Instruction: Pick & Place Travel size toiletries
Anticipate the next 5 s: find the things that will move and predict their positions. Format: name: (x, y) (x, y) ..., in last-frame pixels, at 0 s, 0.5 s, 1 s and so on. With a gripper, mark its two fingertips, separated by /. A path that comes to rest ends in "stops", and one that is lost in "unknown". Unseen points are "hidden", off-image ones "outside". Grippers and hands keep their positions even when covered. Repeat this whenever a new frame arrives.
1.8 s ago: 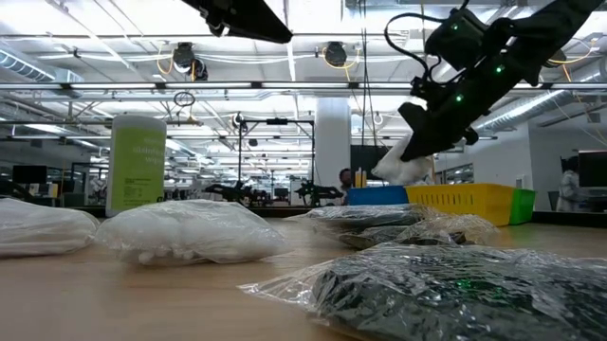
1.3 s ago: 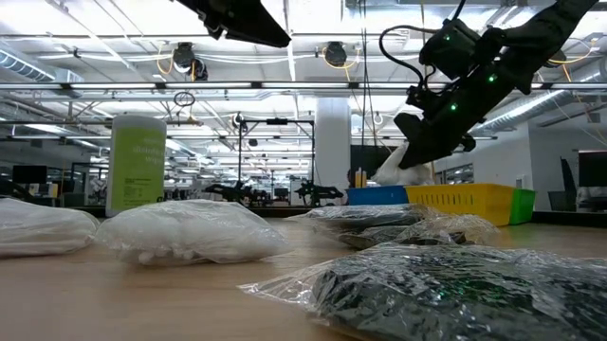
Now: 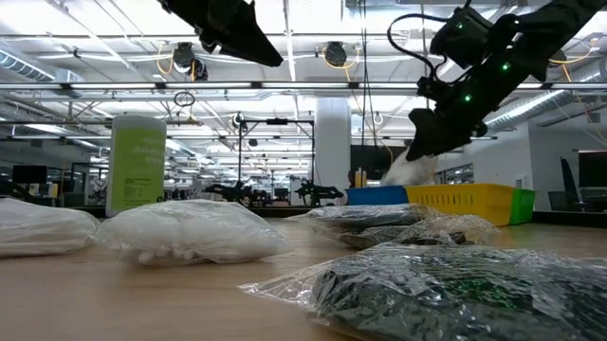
white toiletry packet: (409, 173) (406, 188) stops
white toiletry packet: (34, 228) (34, 228) (34, 228) (34, 228) (36, 226) (67, 193) (153, 145) (280, 104) (314, 98) (317, 96) (320, 94)
robot's left gripper: (280, 62)/(281, 62) (273, 71)/(275, 71) (159, 162)/(148, 145) (29, 203)/(17, 195) (7, 233)/outside outside (182, 131)/(181, 131) (292, 104)/(292, 105) (305, 101)/(305, 102) (312, 98)/(312, 98) (312, 97)/(313, 98)
robot's right gripper: (412, 157)/(429, 155) (382, 129)/(393, 137) (373, 98)/(377, 115) (374, 92)/(376, 109) (375, 92)/(377, 109) (375, 92)/(377, 109) (375, 91)/(377, 109) (367, 69)/(368, 93) (342, 67)/(345, 92) (322, 74)/(324, 98) (322, 80)/(322, 88)

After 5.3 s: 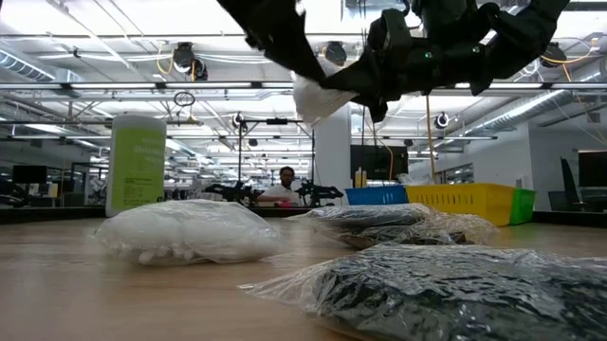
white toiletry packet: (322, 93) (387, 127) (401, 165) (399, 172) (397, 178) (394, 189) stops
white cotton swab packet: (190, 233) (190, 233) (190, 233) (190, 233) (190, 233) (190, 233) (190, 233) (190, 233) (188, 233) (182, 232) (192, 196)
robot's left gripper: (316, 74)/(323, 75) (289, 40)/(299, 26) (271, 83)/(286, 70) (269, 88)/(283, 77) (267, 93)/(281, 82) (266, 94)/(281, 83) (262, 110)/(274, 93) (214, 157)/(209, 125) (221, 193)/(213, 174) (179, 241)/(169, 238) (186, 209)/(185, 209)
robot's right gripper: (324, 89)/(324, 90) (391, 121)/(392, 121) (406, 163)/(407, 162) (400, 172)/(404, 169) (388, 154)/(395, 160) (394, 191)/(402, 191) (384, 123)/(391, 131) (386, 98)/(390, 108) stops

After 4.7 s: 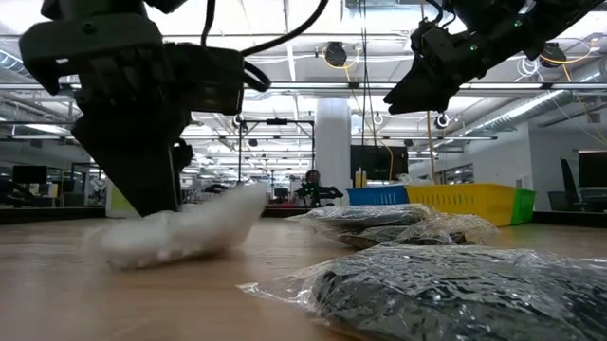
white cotton swab packet: (180, 231) (228, 153) (294, 105) (310, 105) (321, 99) (332, 105) (353, 121) (402, 151) (404, 166) (405, 172) (407, 175)
robot's left gripper: (180, 239)/(175, 237) (224, 150)/(224, 150) (296, 103)/(296, 103) (307, 97)/(307, 97) (319, 89)/(319, 89) (332, 75)/(334, 76) (328, 12)/outside (323, 41)/(330, 29) (310, 78)/(319, 67) (307, 84)/(316, 74) (306, 87)/(314, 79)
robot's right gripper: (388, 101)/(391, 110) (387, 99)/(391, 110) (362, 94)/(366, 113) (324, 86)/(329, 113) (322, 85)/(329, 111) (325, 98)/(327, 106) (341, 122)/(342, 125) (408, 166)/(410, 164) (404, 180)/(410, 176) (399, 179)/(411, 177) (398, 144)/(409, 147)

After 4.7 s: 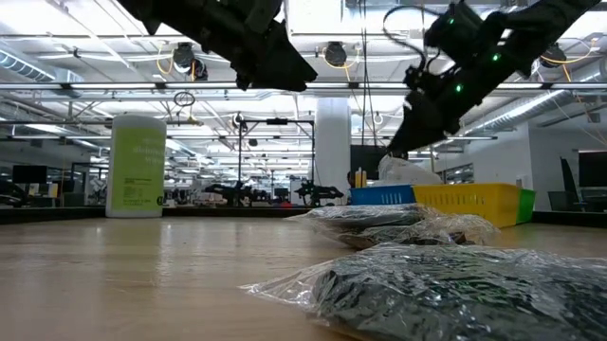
white cotton swab packet: (407, 174) (407, 175) (394, 171) (389, 177) stops
dark item in clear wrapper: (365, 217) (365, 217) (365, 217) (365, 217) (365, 217) (365, 217) (370, 216) (373, 213) (370, 178) (364, 99) (378, 36)
robot's left gripper: (306, 86)/(315, 77) (306, 88)/(314, 79) (303, 95)/(310, 86) (309, 91)/(310, 78) (313, 148)/(299, 149) (289, 213)/(270, 237) (320, 212)/(309, 235) (324, 215)/(320, 224) (335, 129)/(335, 129) (346, 59)/(346, 59) outside
robot's right gripper: (393, 151)/(406, 153) (404, 164)/(410, 165) (394, 142)/(395, 143) (388, 106)/(394, 115) (387, 109)/(393, 118) (388, 110)/(395, 121) (389, 111)/(396, 121) (390, 114)/(397, 124) (392, 115)/(398, 125) (398, 62)/(397, 79) (402, 34)/(391, 64)

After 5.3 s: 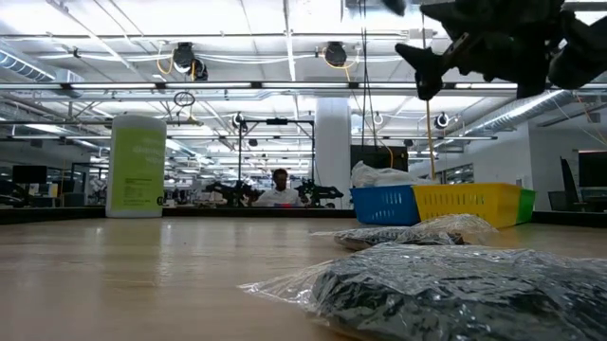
dark item in clear wrapper: (390, 1) (379, 5) (383, 10) (378, 33) (383, 92) (437, 137) (469, 167) (469, 173) (469, 180) (469, 188) (467, 199)
robot's left gripper: outside outside outside outside outside (259, 51)/(274, 50) (256, 68)/(271, 66) (258, 70)/(272, 67) (261, 73)/(275, 67) (264, 73)/(278, 67) (298, 92)/(303, 76)
robot's right gripper: (420, 10)/(397, 44) outside/(383, 25) outside/(365, 16) (379, 3)/(376, 7) (396, 115)/(396, 116) (470, 154)/(471, 155) (468, 155)/(474, 159) (458, 133)/(470, 147) (476, 154)/(492, 163) (458, 138)/(465, 157) (444, 115)/(448, 134)

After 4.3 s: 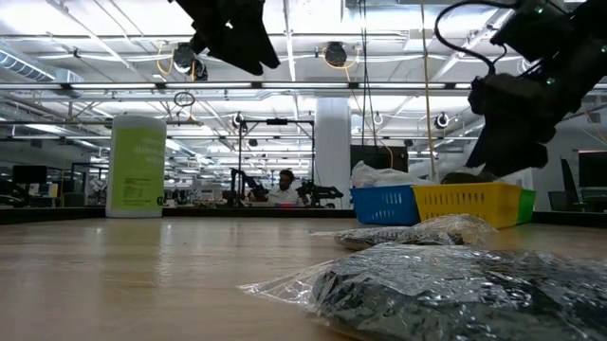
dark item in clear wrapper: (469, 184) (468, 195) (467, 204) (467, 204) (467, 204) (467, 204) (467, 204) (467, 204) (467, 204) hidden hidden
brush in clear wrapper: (410, 235) (410, 235) (410, 235) (409, 235) (411, 237) (426, 236) (430, 236) stops
robot's left gripper: (263, 73)/(277, 66) (267, 75)/(280, 66) (350, 172)/(353, 165) (371, 203)/(368, 211) (345, 215)/(334, 234) (356, 231)/(352, 238) (372, 166)/(373, 167) (428, 131)/(455, 118) (454, 189)/(490, 197) (455, 202)/(485, 203) (457, 240)/(479, 247)
robot's right gripper: (471, 164)/(481, 179) (454, 134)/(462, 151) (440, 108)/(442, 127) (441, 110)/(444, 129) (442, 119)/(445, 137) (441, 121)/(444, 140) (441, 121)/(444, 140) (440, 120)/(443, 139) (440, 120)/(443, 139) (435, 111)/(438, 131) (436, 111)/(439, 132)

